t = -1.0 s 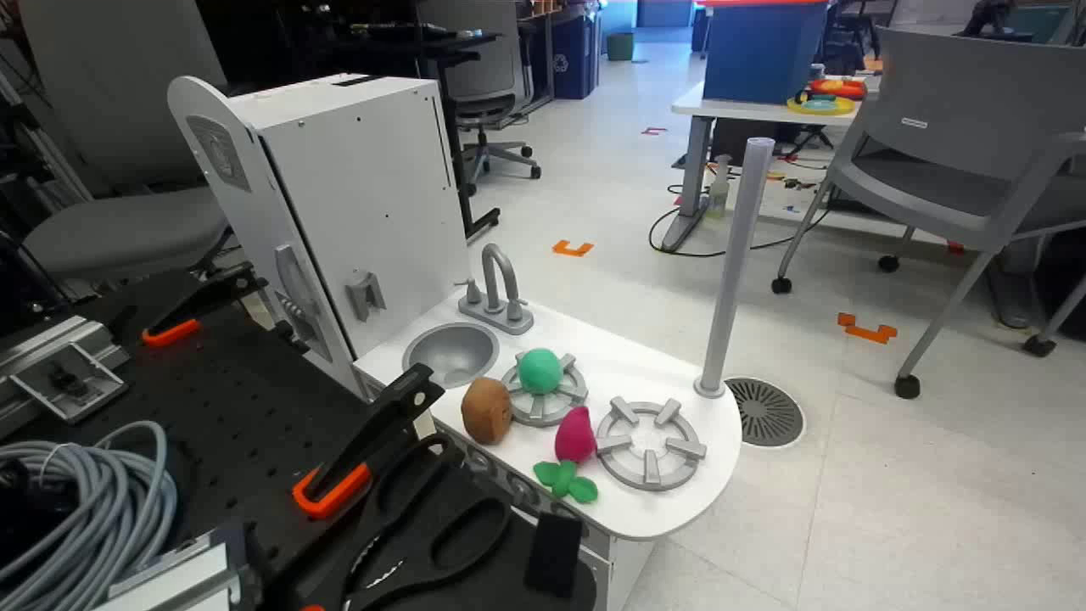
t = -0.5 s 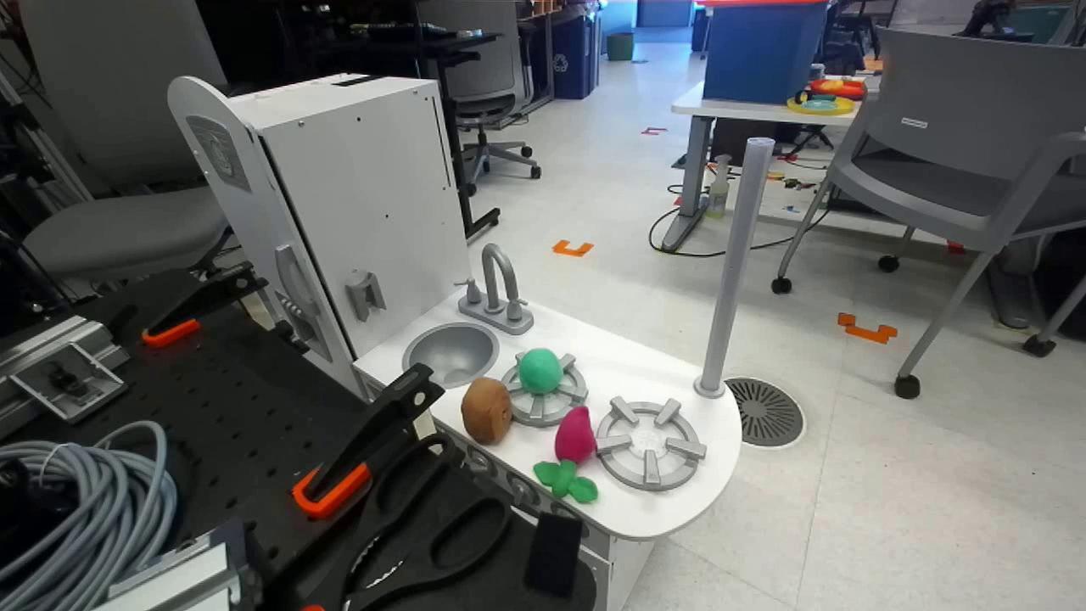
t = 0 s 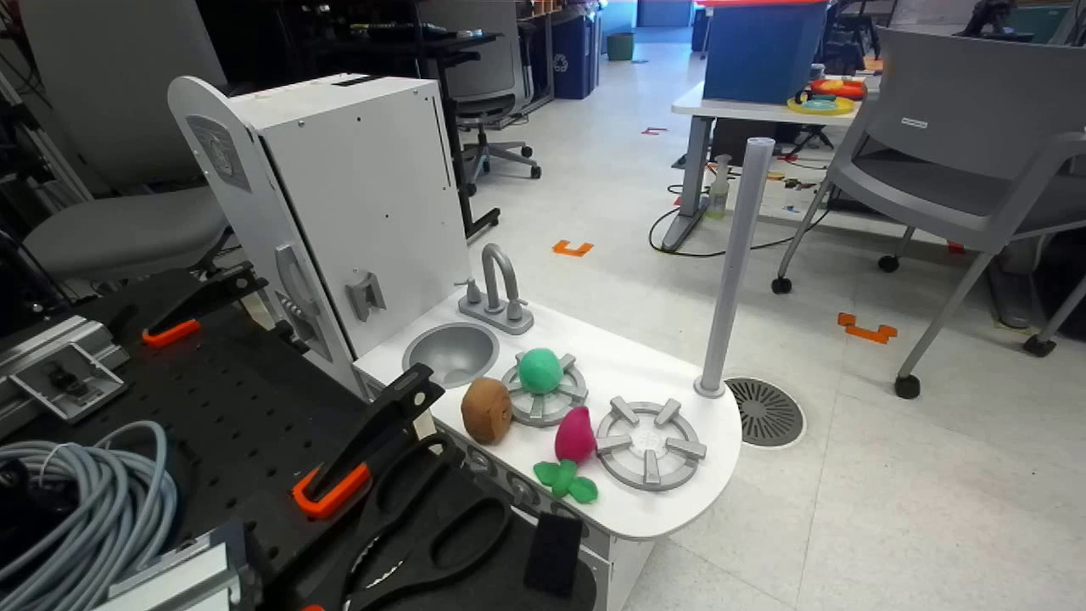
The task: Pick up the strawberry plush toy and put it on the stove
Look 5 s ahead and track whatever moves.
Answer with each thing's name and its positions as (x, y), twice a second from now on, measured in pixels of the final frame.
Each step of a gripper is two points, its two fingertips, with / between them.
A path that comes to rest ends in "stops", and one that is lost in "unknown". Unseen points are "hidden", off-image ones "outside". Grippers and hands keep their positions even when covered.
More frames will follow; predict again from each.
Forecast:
pink strawberry plush with green leaves: (570, 455) (570, 455) (570, 455) (570, 455) (570, 455) (570, 455) (574, 452) (581, 428) (588, 396) (631, 398) (662, 415)
gripper: outside (371, 87)/(299, 70) (527, 266)/(446, 254) (600, 364)/(525, 352) (617, 406)/(551, 394) (605, 440)/(543, 428) (603, 446)/(567, 439) (569, 428)/(568, 428) (574, 392)/(574, 392) (653, 387)/(653, 387) (671, 422)/(671, 422)

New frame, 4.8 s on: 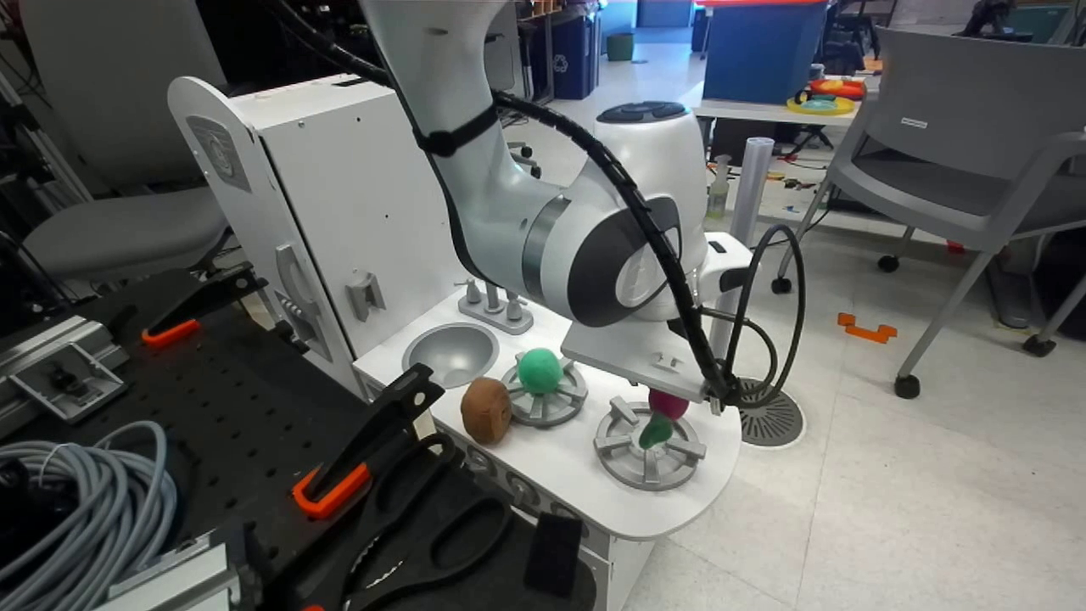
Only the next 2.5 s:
pink strawberry plush with green leaves: (663, 407) (660, 426) (657, 446) (659, 458) stops
gripper: (670, 405)/(670, 405) (666, 437)/(666, 437) (678, 451)/(659, 443) (693, 453)/(638, 432) (654, 404)/(592, 388) (618, 382)/(553, 365)

